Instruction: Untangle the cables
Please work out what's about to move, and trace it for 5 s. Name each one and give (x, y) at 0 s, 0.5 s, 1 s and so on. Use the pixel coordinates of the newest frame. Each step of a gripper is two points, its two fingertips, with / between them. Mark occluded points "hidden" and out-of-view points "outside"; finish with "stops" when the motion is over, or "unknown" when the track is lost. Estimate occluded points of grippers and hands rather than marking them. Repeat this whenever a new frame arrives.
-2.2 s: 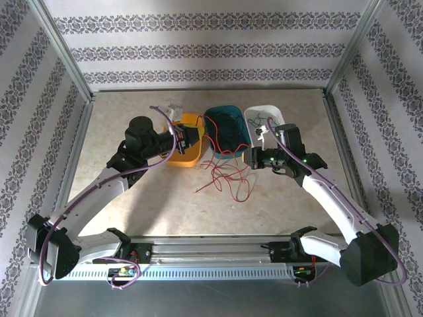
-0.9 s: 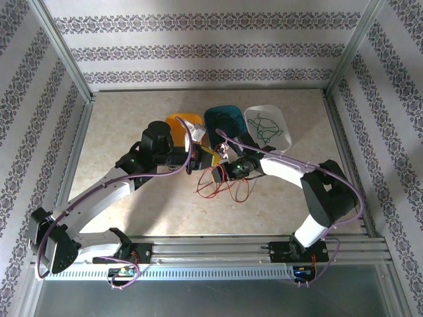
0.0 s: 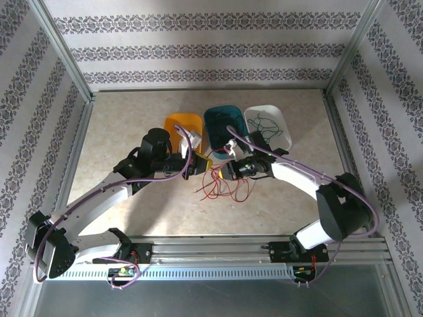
red cable: (217, 179) (218, 178) (214, 180) (210, 182) (209, 173) (211, 147) (207, 125) (193, 117) (187, 110) (192, 111) (204, 117)
red cable: (229, 185) (229, 183) (233, 176) (237, 169) stops
red cable: (220, 172) (226, 160) (234, 144) (241, 129) (247, 123) (249, 132) (252, 139) stops
robot's left gripper: (212, 163)/(212, 163) (210, 164)/(210, 164) (189, 166)/(189, 166) (187, 180)/(187, 180) (189, 176)/(189, 176) (185, 104)/(185, 104) (183, 104)/(183, 104) (176, 96)/(176, 96) (167, 82)/(167, 82) (187, 82)/(187, 82) (207, 100)/(207, 100)
robot's right gripper: (220, 175)/(220, 175) (243, 145)/(243, 145) (271, 98)/(271, 98) (286, 76)/(286, 76) (246, 106)/(246, 106) (263, 114)/(263, 114) (262, 121)/(262, 121) stops

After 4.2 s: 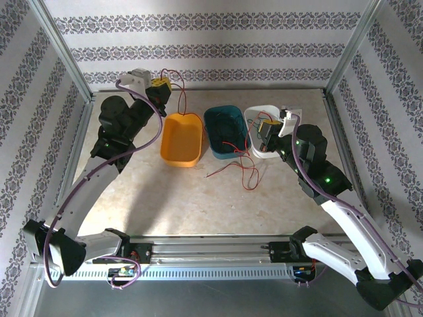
red cable: (185, 108) (197, 113) (208, 119) (220, 125) (235, 132) (242, 145) (245, 150) (243, 135) (224, 109) (189, 101) (186, 128)
red cable: (239, 167) (239, 167) (239, 167) (239, 167) (239, 167) (241, 167) (246, 165) stops
red cable: (253, 140) (253, 140) (253, 140) (254, 140) (256, 140) (262, 137) (274, 137) (277, 138) stops
robot's left gripper: (167, 80)/(167, 80) (203, 94)/(203, 94) (213, 108)/(213, 108) (214, 97)/(214, 97) (242, 110)/(242, 110) (246, 129)/(246, 129) (241, 144)/(241, 144) (241, 125)/(241, 125) (208, 93)/(208, 93) (185, 90)/(185, 90) (178, 111)/(178, 111)
robot's right gripper: (263, 122)/(263, 122) (263, 122)/(263, 122) (263, 122)/(263, 122) (264, 122)/(264, 122) (267, 122)/(267, 122) (275, 121)/(275, 121) (299, 119)/(299, 119) (300, 120)/(300, 120) (296, 120)/(296, 120) (293, 121)/(293, 121) (292, 122)/(293, 122)

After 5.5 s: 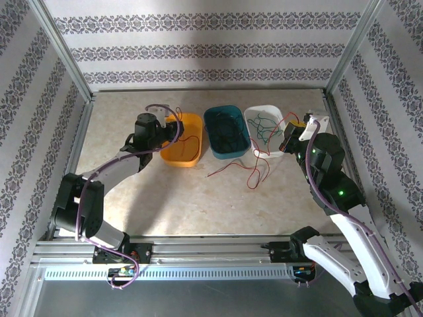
red cable: (248, 164) (248, 165) (248, 165) (248, 166) (248, 167) (233, 158) (189, 114) (167, 112) (175, 135) (182, 141) (183, 142)
red cable: (276, 140) (275, 140) (274, 140) (275, 140) (278, 142) (274, 136) (273, 130) (306, 146) (291, 146) (299, 151) (296, 151)
robot's left gripper: (175, 123)/(181, 123) (167, 113)/(185, 114) (231, 161)/(242, 174) (248, 177)/(254, 184) (250, 178)/(250, 178) (230, 151)/(230, 151) (177, 103)/(177, 103) (168, 94)/(168, 94) (177, 120)/(177, 120) (181, 135)/(189, 135) (180, 134)/(193, 134)
robot's right gripper: (290, 122)/(290, 122) (286, 122)/(286, 122) (284, 122)/(284, 122) (294, 122)/(294, 122) (298, 123)/(298, 123) (304, 128)/(304, 128) (305, 129)/(305, 129) (312, 130)/(312, 130) (310, 130)/(310, 130) (308, 131)/(308, 131) (305, 131)/(305, 131)

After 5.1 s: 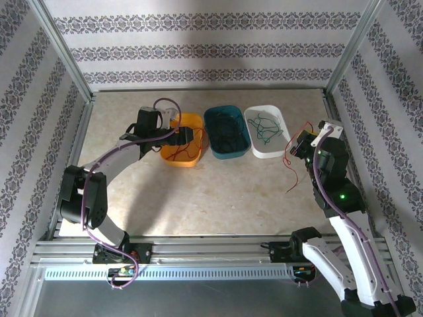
red cable: (295, 151) (294, 151) (294, 151) (294, 151) (294, 151) (290, 138) (250, 110) (191, 108) (180, 126) (180, 134) (180, 138)
robot's left gripper: (179, 135)/(193, 135) (183, 141)/(196, 136) (192, 132)/(193, 132) (186, 128)/(186, 128) (179, 136)/(192, 144) (167, 114)/(188, 116) (138, 136)/(159, 129) (127, 137)/(148, 128) stops
robot's right gripper: (304, 131)/(305, 131) (305, 132)/(305, 132) (306, 132)/(306, 132) (304, 133)/(305, 133) (304, 133)/(304, 133) (305, 126)/(305, 126) (250, 79)/(250, 79) (199, 81)/(199, 81) (185, 119)/(185, 119) (192, 118)/(192, 118) (190, 127)/(190, 127)

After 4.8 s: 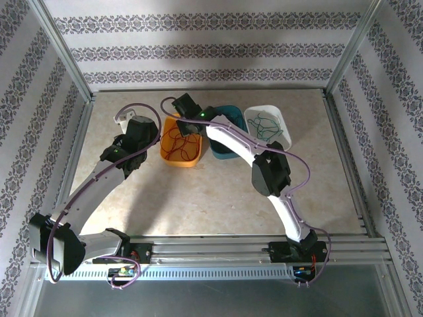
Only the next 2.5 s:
robot's left gripper: (127, 136)/(149, 127) (129, 136)/(150, 128) (130, 136)/(152, 128) (124, 140)/(148, 132) (101, 163)/(124, 155) (115, 153)/(138, 149)
robot's right gripper: (189, 124)/(190, 124) (191, 133)/(191, 133) (186, 136)/(194, 131) (210, 116)/(228, 112) (285, 158)/(310, 162) (282, 149)/(305, 152)

